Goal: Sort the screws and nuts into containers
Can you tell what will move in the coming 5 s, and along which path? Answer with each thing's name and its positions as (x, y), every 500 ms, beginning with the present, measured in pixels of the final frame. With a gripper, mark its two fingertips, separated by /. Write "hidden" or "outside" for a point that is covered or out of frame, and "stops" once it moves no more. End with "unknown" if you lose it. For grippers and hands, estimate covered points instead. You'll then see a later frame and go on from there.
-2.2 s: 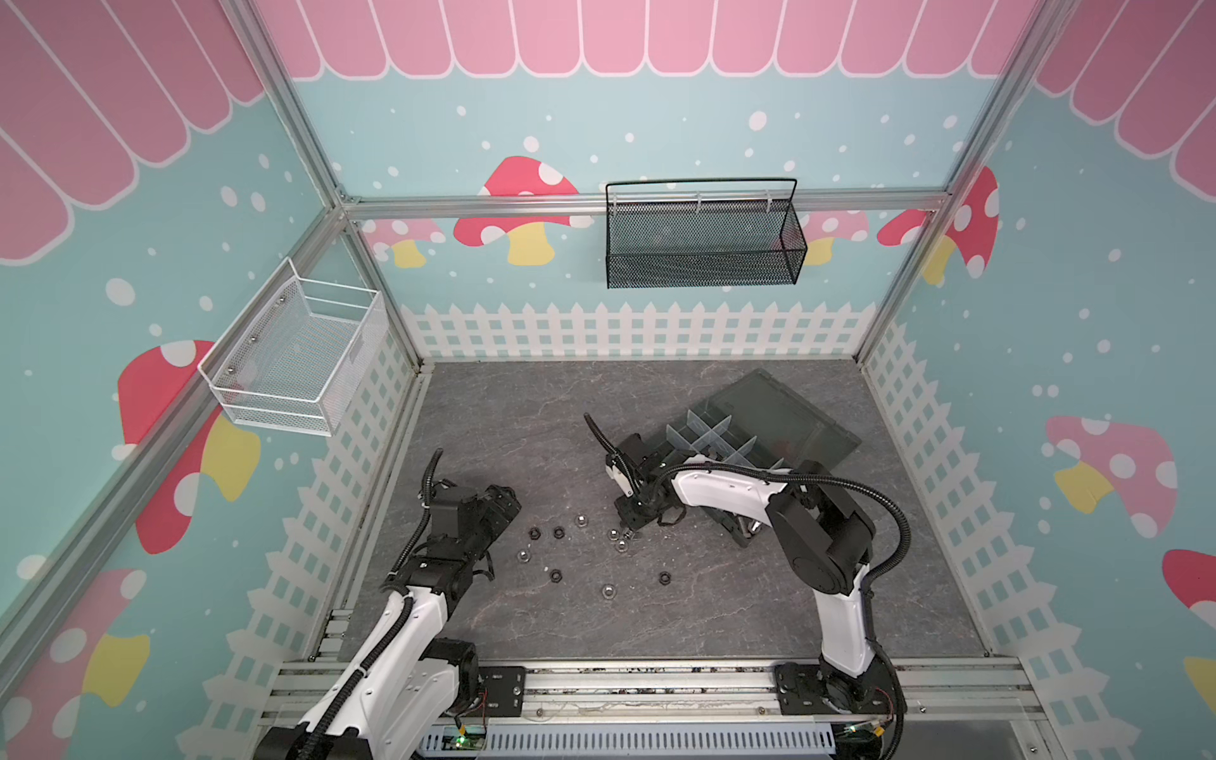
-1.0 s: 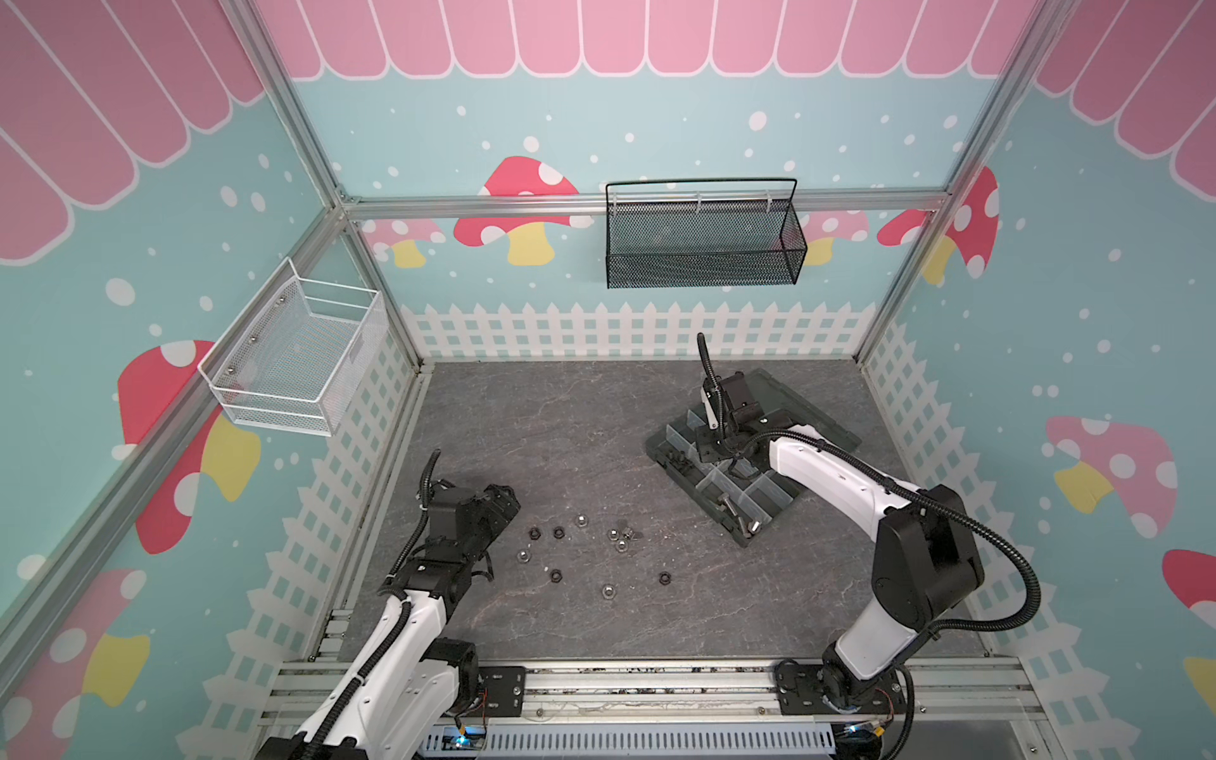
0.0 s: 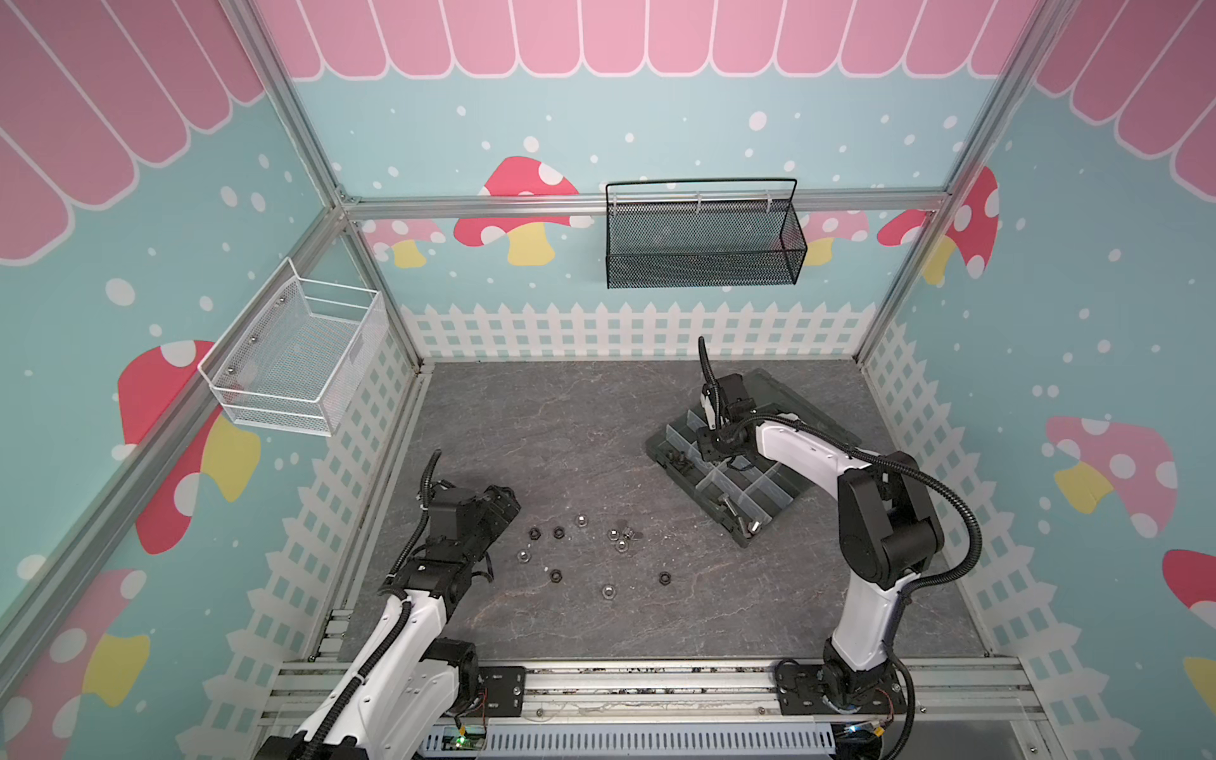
robot's right gripper: (703, 447)/(719, 444) (704, 441)/(720, 438) (662, 470)/(679, 464) (626, 529)/(642, 520) (627, 543)/(642, 533) (626, 536)/(638, 527) (630, 534)/(636, 529) (629, 528)/(635, 524) (660, 474)/(666, 472) (709, 441)/(716, 440) (709, 445)/(716, 444)

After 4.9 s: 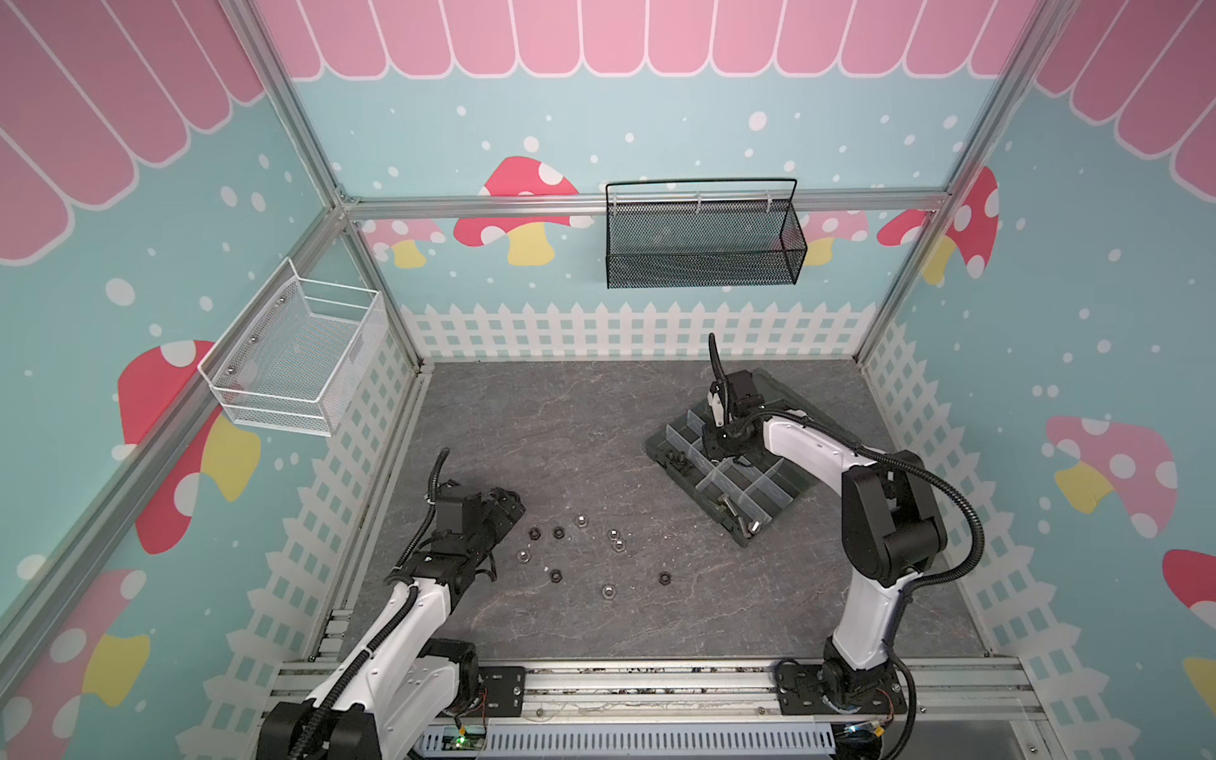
robot's right gripper: (710, 446)/(717, 445) (706, 443)/(721, 441) (689, 443)/(705, 439) (642, 499)/(658, 491) (617, 552)/(637, 540) (615, 561)/(635, 547) (613, 552)/(629, 540) (614, 551)/(625, 542) (619, 554)/(628, 548) (635, 537)/(644, 532) (693, 481)/(703, 479)

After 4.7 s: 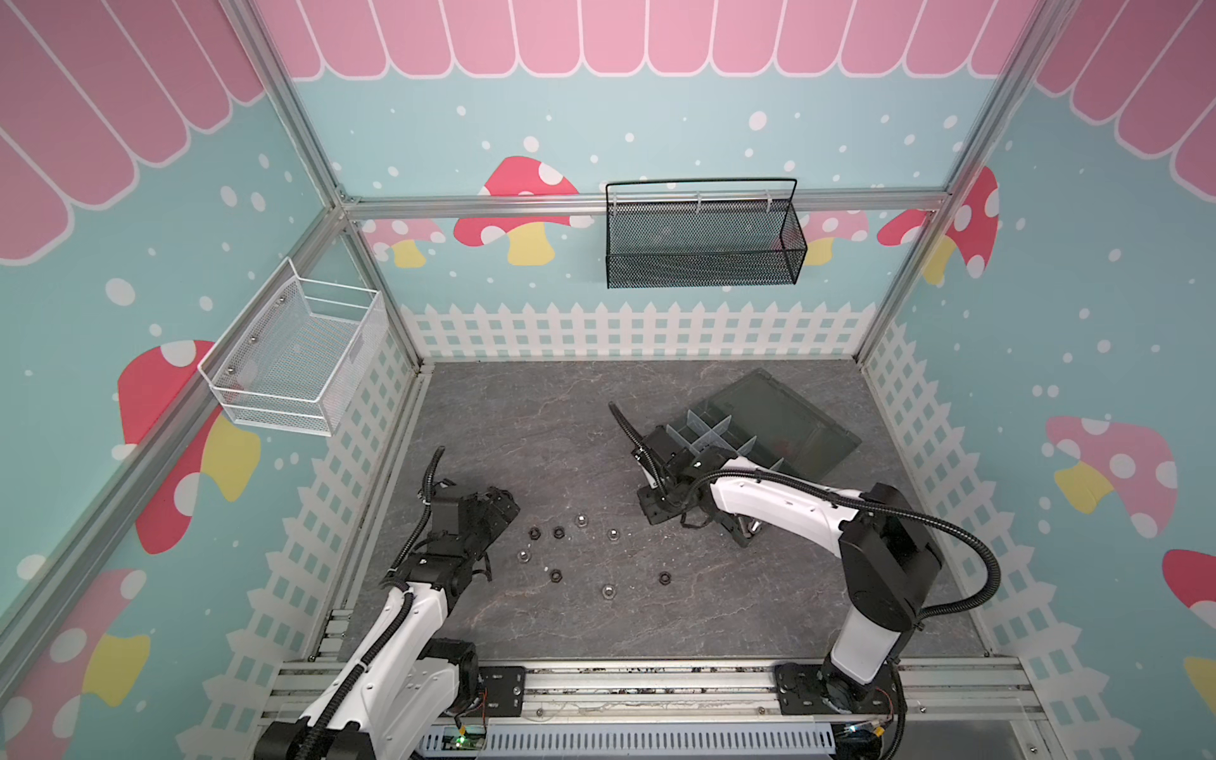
robot's right gripper: (651, 507)/(660, 503) (721, 470)/(731, 469) (736, 466)/(747, 465) (728, 465)/(747, 465) (670, 481)/(689, 476) (607, 538)/(625, 527) (607, 541)/(623, 531) (609, 539)/(622, 531) (609, 537)/(617, 531) (606, 538)/(614, 532) (625, 512)/(633, 507)

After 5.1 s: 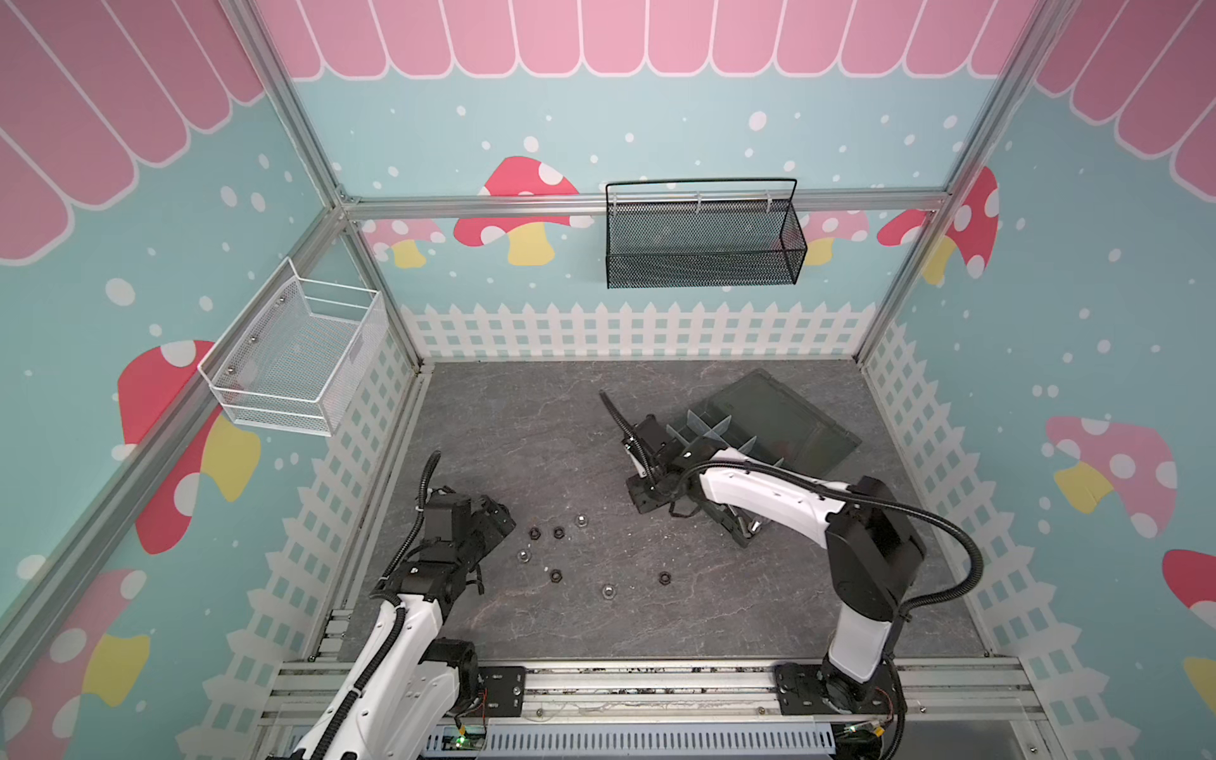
robot's left gripper: (470, 542)/(505, 510) (470, 543)/(505, 510) (471, 544)/(505, 511) (471, 544)/(505, 511) (472, 543)/(506, 510) (474, 543)/(507, 509) (475, 545)/(508, 511) (475, 545)/(508, 512) (475, 545)/(508, 512) (478, 544)/(511, 512) (503, 526)/(543, 504)
robot's right gripper: (640, 495)/(648, 491) (733, 467)/(743, 466) (739, 476)/(748, 476) (734, 476)/(751, 475) (705, 459)/(724, 455) (607, 499)/(622, 490) (572, 526)/(587, 514) (577, 527)/(590, 516) (579, 524)/(587, 518) (610, 498)/(619, 492) (709, 476)/(720, 474)

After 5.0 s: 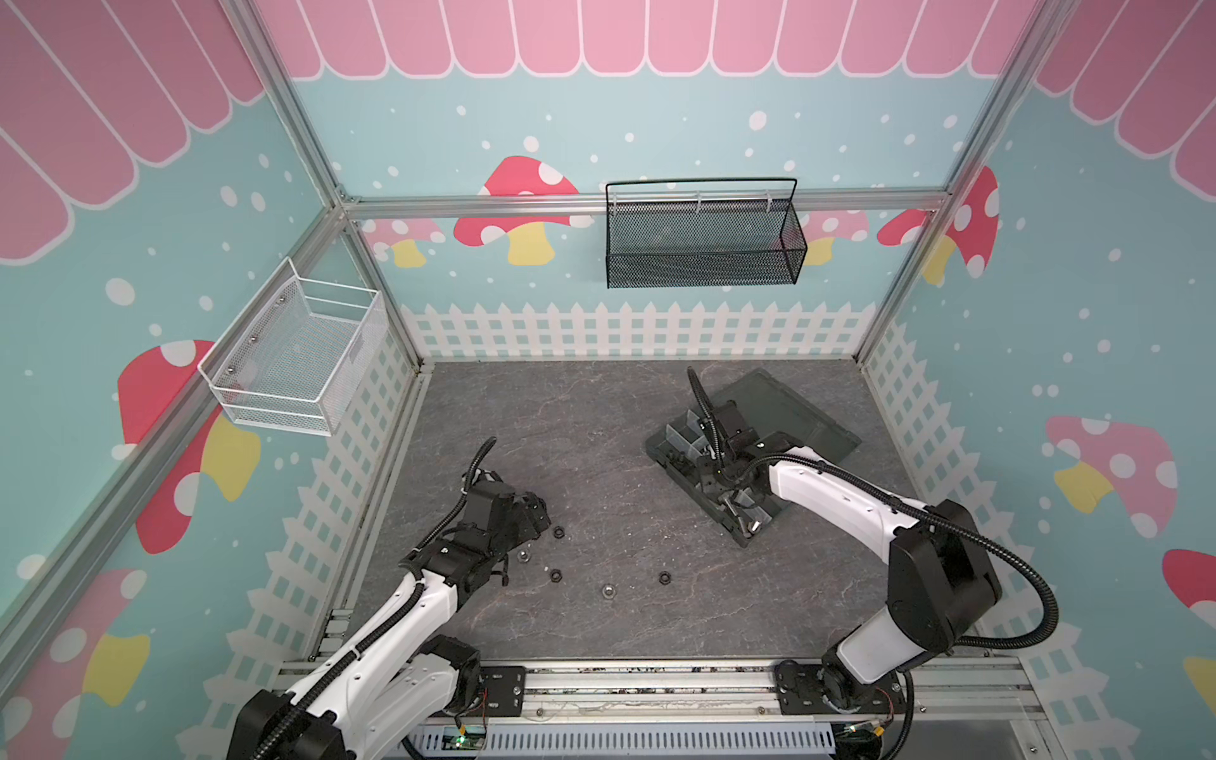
robot's left gripper: (503, 526)/(543, 504) (507, 531)/(548, 514) (503, 538)/(544, 522) (499, 538)/(541, 520) (478, 552)/(521, 523) (470, 555)/(512, 524) stops
robot's right gripper: (709, 476)/(720, 474) (737, 467)/(747, 467) (729, 469)/(746, 468) (693, 473)/(710, 469) (621, 571)/(637, 559) (602, 602)/(619, 584) (606, 603)/(621, 585) (610, 598)/(621, 584) (606, 592)/(616, 581) (608, 587)/(615, 578) (664, 511)/(674, 507)

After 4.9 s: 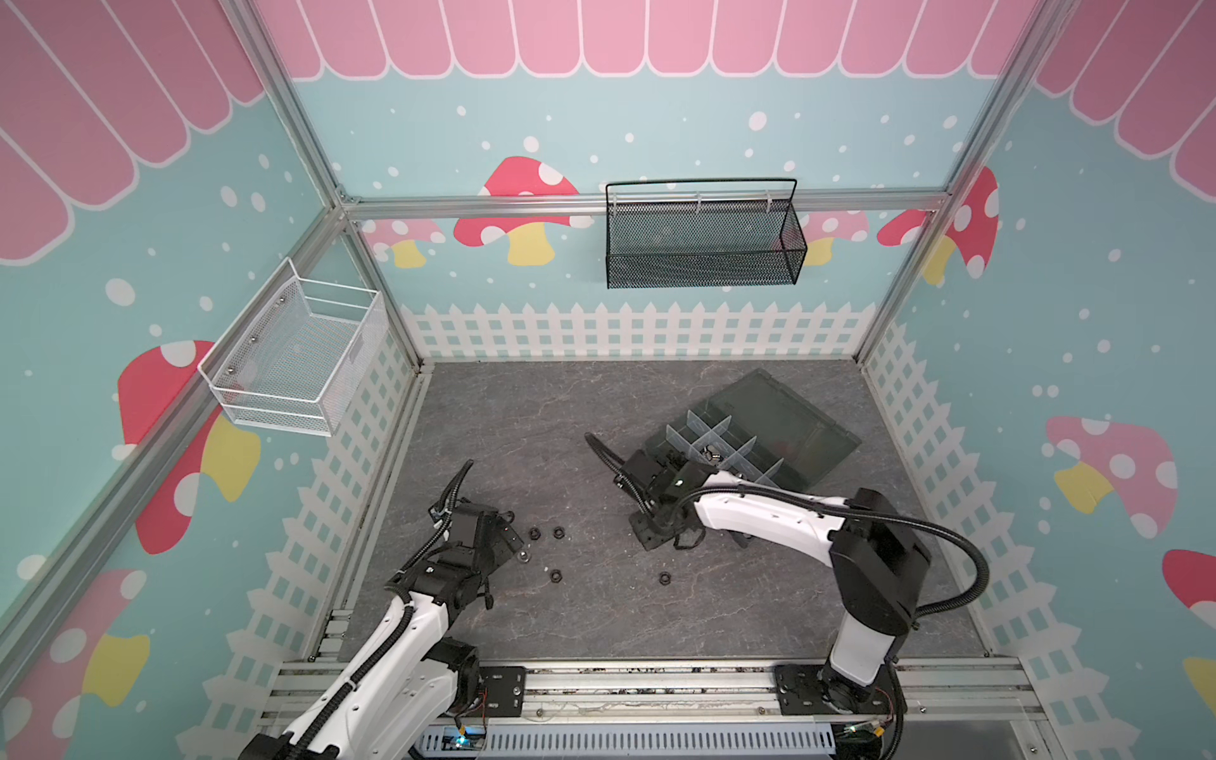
robot's left gripper: (470, 561)/(509, 530) (485, 560)/(522, 536) (505, 555)/(539, 538) (509, 559)/(537, 546) (514, 559)/(536, 549) (517, 556)/(533, 550) (516, 562)/(532, 555) (514, 561)/(530, 554) (516, 557)/(525, 553) (556, 525)/(565, 523) (669, 469)/(679, 470)
robot's right gripper: (649, 532)/(658, 526) (727, 474)/(738, 472) (740, 467)/(750, 467) (731, 468)/(752, 466) (738, 452)/(773, 451) (742, 443)/(791, 444) (744, 442)/(793, 444) (744, 443)/(793, 444) (743, 444)/(793, 446) (743, 447)/(792, 451) (794, 425)/(849, 439)

